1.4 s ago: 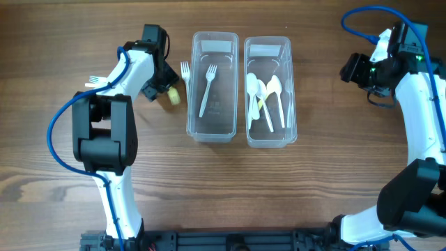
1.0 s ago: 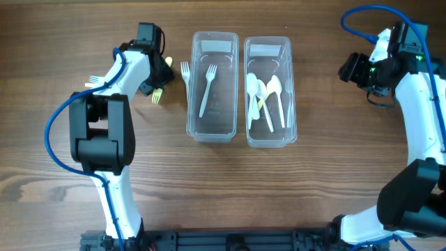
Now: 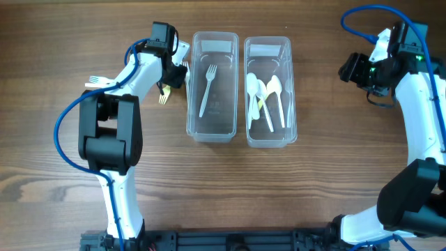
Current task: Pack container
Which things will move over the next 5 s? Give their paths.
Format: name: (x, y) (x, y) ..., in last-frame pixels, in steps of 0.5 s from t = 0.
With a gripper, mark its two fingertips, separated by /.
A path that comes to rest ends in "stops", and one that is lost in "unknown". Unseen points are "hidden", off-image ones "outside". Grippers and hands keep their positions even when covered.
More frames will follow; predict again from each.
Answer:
yellow plastic fork: (169, 82) (160, 82) (151, 82) (148, 82) (148, 82) (148, 82) (149, 83) (152, 85) (150, 80) (182, 74) (204, 78)
robot's left gripper: (172, 77)/(180, 80) (176, 79)/(177, 80) (158, 85)/(158, 85) (140, 69)/(161, 75) (127, 69)/(148, 76) (140, 71)/(157, 78) (147, 79)/(158, 84) (153, 87)/(155, 88) (151, 84)/(152, 84) (172, 65)/(173, 65) (205, 79)/(218, 80)

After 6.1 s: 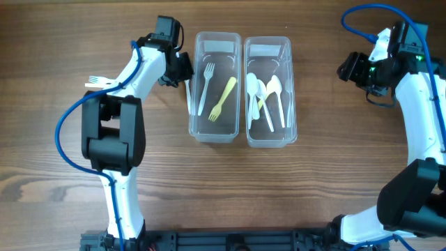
white plastic fork: (187, 86) (186, 87) (190, 89) (203, 92) (215, 96) (222, 98) stops
white plastic fork: (113, 86) (113, 86) (113, 86) (113, 86) (113, 86) (112, 87) (111, 87) (110, 88) (117, 90) (126, 92) (165, 81)
robot's left gripper: (181, 78)/(190, 75) (185, 82)/(193, 80) (186, 83)/(186, 83) (188, 52)/(189, 51) (202, 71)/(213, 71) (99, 76)/(106, 67) (108, 80)/(109, 69) (119, 96)/(119, 86) (120, 97)/(120, 90) (129, 94)/(129, 94) (161, 75)/(162, 75)

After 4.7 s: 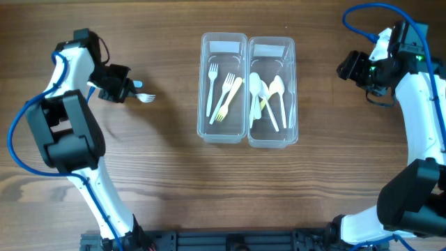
white plastic fork: (129, 93) (194, 76) (217, 82) (219, 84) (219, 84) (219, 84) (219, 84) (219, 84) (218, 79) (216, 67) (215, 60)
light blue plastic fork: (116, 82) (116, 82) (116, 82) (116, 82) (116, 82) (121, 84) (129, 85) (136, 87) (182, 79) (200, 97) (211, 107)
robot's left gripper: (138, 94)/(138, 94) (192, 72)/(192, 72) (211, 68)/(217, 70) (112, 72)/(121, 61) (119, 85)/(121, 74) (112, 92)/(113, 81) (113, 89)/(113, 86) (135, 85)/(135, 85) (202, 65)/(202, 65) (199, 66)/(212, 67) (113, 68)/(147, 55)
robot's right gripper: (339, 69)/(359, 80) (339, 68)/(359, 79) (339, 68)/(359, 79) (339, 67)/(360, 78) (339, 67)/(360, 78) (338, 71)/(358, 83) (338, 72)/(358, 83) (338, 72)/(358, 83) (338, 72)/(358, 83) (338, 72)/(358, 83) (339, 63)/(361, 69)

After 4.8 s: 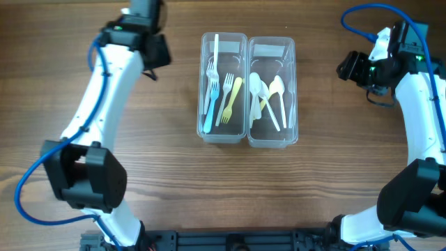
robot's left gripper: (145, 61)/(163, 57) (110, 69)/(144, 55) (110, 69)/(144, 56) (110, 69)/(144, 56) (110, 69)/(144, 56) (110, 69)/(144, 56) (110, 69)/(144, 56) (110, 69)/(144, 56) (88, 53)/(131, 38) (77, 138)/(110, 116) (92, 150)/(119, 131)
robot's right gripper: (338, 69)/(360, 79) (358, 27)/(389, 28) (378, 48)/(434, 40) (371, 51)/(429, 36) (312, 114)/(351, 97) (303, 137)/(339, 121) (302, 138)/(338, 124) stops

